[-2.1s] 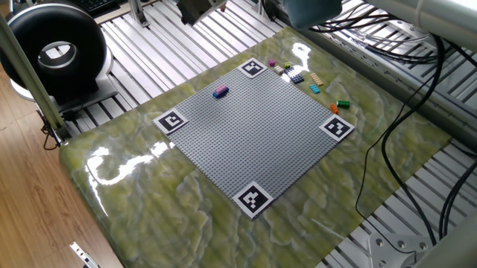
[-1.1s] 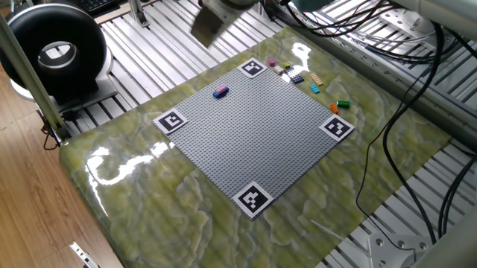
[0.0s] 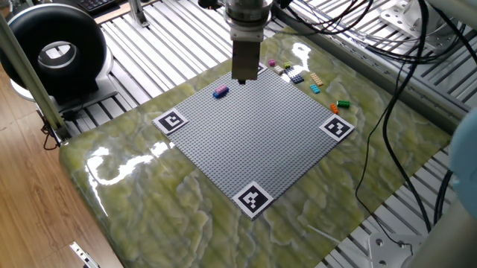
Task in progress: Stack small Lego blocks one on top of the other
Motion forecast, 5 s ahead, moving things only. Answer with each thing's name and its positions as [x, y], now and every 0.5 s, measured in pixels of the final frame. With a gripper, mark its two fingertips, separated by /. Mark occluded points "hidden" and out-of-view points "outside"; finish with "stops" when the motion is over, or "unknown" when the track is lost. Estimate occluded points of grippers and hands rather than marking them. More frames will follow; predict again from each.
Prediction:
gripper: [240, 81]/[240, 79] [241, 89]/[241, 87] [239, 89]/[240, 87] [241, 83]/[241, 81] [249, 81]/[249, 79] [250, 84]/[250, 82] [266, 82]/[266, 80] [276, 78]/[276, 76] [275, 82]/[275, 80] [282, 86]/[282, 84] [298, 93]/[298, 91]

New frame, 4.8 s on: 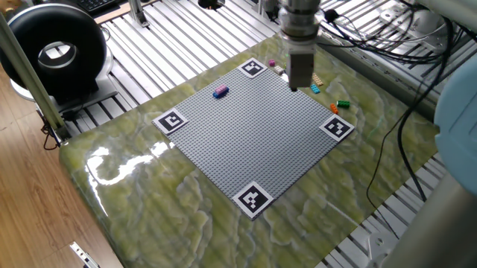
gripper: [291, 89]/[290, 87] [303, 95]/[302, 93] [308, 98]/[308, 96] [313, 99]/[312, 97] [325, 103]/[324, 101] [328, 98]/[327, 96] [338, 95]/[334, 88] [337, 95]/[333, 89] [336, 104]/[331, 99] [341, 108]/[328, 99] [344, 104]/[330, 96]

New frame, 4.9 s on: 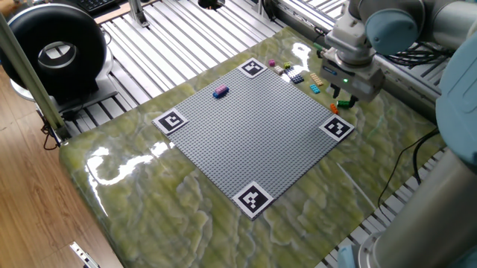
gripper: [342, 105]/[329, 97] [343, 101]/[329, 94] [346, 100]/[323, 92] [344, 98]/[328, 94] [340, 98]/[332, 96] [338, 100]/[331, 98] [343, 106]/[341, 105] [343, 108]/[341, 107] [340, 110]/[339, 108] stops

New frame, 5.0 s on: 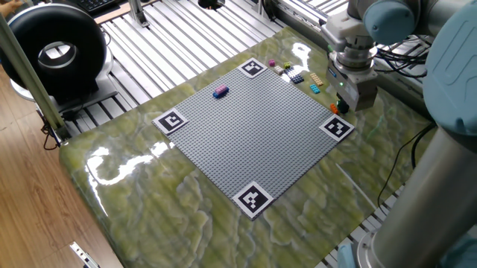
gripper: [337, 111]/[336, 110] [335, 107]/[334, 105] [333, 105]/[331, 103] [333, 102]/[331, 101] [332, 103]/[328, 98] [341, 103]/[327, 88] [341, 100]/[331, 90] [341, 103]/[328, 89] [340, 105]/[325, 89] [339, 104]/[325, 89] [344, 105]/[329, 89]

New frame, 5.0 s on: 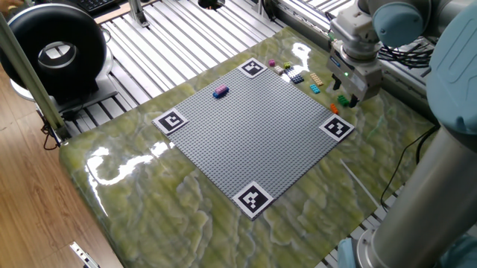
gripper: [344, 105]/[330, 89] [340, 104]/[327, 88] [337, 101]/[326, 84] [340, 105]/[328, 88] [340, 104]/[332, 93] [340, 105]/[332, 94] [340, 105]/[332, 94] [340, 106]/[332, 95] [339, 104]/[335, 98] [338, 102]/[337, 100] [338, 98]/[337, 96]

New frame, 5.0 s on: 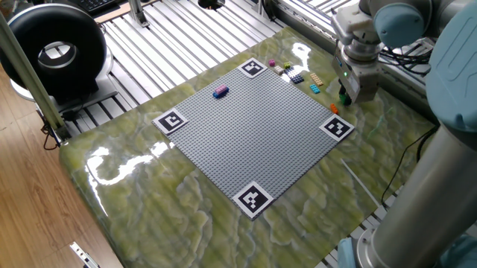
green Lego brick: [344, 98] [336, 89] hidden hidden hidden hidden hidden hidden hidden [302, 80] [274, 80]
gripper: [338, 99]/[337, 98] [333, 92]/[332, 90] [317, 87]/[317, 86] [302, 85]/[302, 84] [302, 85]/[303, 83] [310, 85]/[311, 84] [314, 86]/[315, 84] [322, 82]/[323, 80] [328, 79]/[329, 78] [308, 82]/[309, 81] [276, 83]/[278, 82]

